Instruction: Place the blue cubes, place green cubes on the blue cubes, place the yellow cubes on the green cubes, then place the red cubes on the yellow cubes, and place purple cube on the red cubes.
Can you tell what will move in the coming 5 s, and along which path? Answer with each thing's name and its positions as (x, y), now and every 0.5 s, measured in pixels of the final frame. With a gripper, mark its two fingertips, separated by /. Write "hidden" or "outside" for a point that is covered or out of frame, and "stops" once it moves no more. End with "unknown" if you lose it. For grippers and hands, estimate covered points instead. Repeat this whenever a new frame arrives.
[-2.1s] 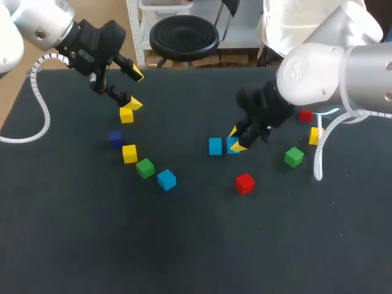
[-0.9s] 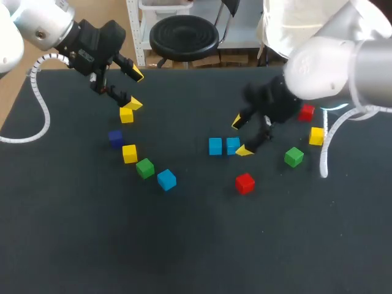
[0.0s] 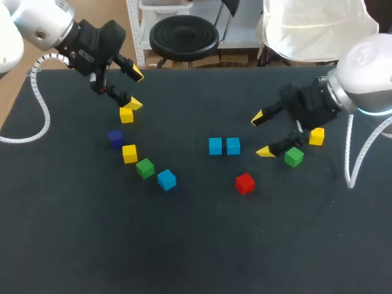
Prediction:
robot's left gripper: (140, 79)/(139, 105) (140, 79)/(139, 105) (136, 83)/(140, 107) (133, 91)/(142, 118) (161, 126)/(172, 153) (142, 162)/(163, 187) (145, 185)/(165, 210) (143, 177)/(163, 202) (152, 175)/(173, 198) (154, 170)/(174, 193) (161, 174)/(171, 186)

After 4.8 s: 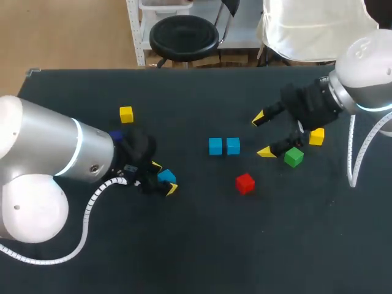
blue cube: (167, 180) (174, 181) (180, 178) (184, 168) (187, 159) (187, 150) (186, 144) (187, 141) (189, 144) (192, 149) (194, 148)
robot's left gripper: (158, 170)/(173, 189) (162, 179)/(168, 188) (177, 174)/(180, 185) (182, 163)/(184, 172) (184, 157)/(186, 167) (183, 144)/(185, 154) (184, 141)/(186, 150) (186, 136)/(187, 145) (186, 138)/(186, 147) (191, 145)/(191, 154) (194, 143)/(194, 152)

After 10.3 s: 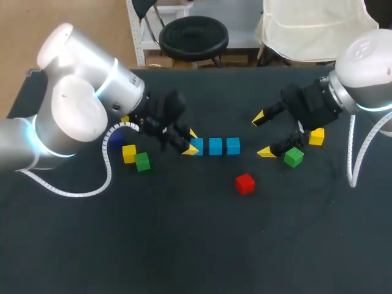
robot's left gripper: (196, 142)/(196, 151) (196, 142)/(196, 151) (196, 142)/(196, 150) (196, 141)/(196, 149) (197, 137)/(197, 153) (190, 118)/(193, 143) (176, 112)/(180, 139) (170, 113)/(175, 140) (174, 113)/(176, 141) (181, 105)/(180, 133) (181, 104)/(181, 132)
robot's right gripper: (260, 153)/(255, 125) (260, 153)/(255, 125) (260, 153)/(255, 125) (260, 153)/(255, 125) (260, 153)/(255, 125) (260, 153)/(255, 125) (260, 153)/(255, 125) (260, 153)/(255, 125) (260, 153)/(255, 125) (260, 153)/(255, 125) (275, 155)/(264, 126)

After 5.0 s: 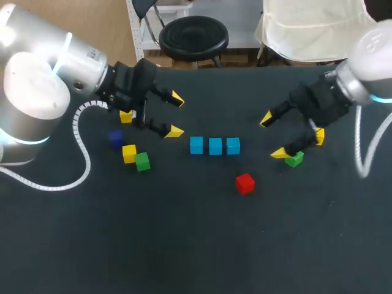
green cube: (294, 157) (294, 157) (294, 158) (289, 155) (271, 143) (249, 133) (243, 131) (231, 134) (228, 138) (230, 142) (227, 139)
robot's right gripper: (272, 155)/(263, 126) (306, 158)/(287, 131) (306, 170)/(285, 145) (295, 162)/(288, 152) (273, 145)/(271, 136) (251, 137)/(250, 127) (251, 136)/(249, 126) (227, 135)/(227, 126) (231, 143)/(232, 134) (230, 146)/(230, 137) (228, 141)/(229, 132)

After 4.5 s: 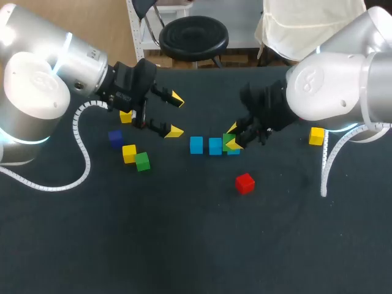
robot's right gripper: (230, 146)/(230, 136) (228, 141)/(228, 131) (228, 141)/(228, 132) (228, 145)/(229, 136) (228, 143)/(229, 134) (228, 144)/(228, 134) (228, 142)/(228, 132) (228, 142)/(228, 133) (227, 142)/(228, 133) (227, 143)/(228, 132) (228, 145)/(230, 125)

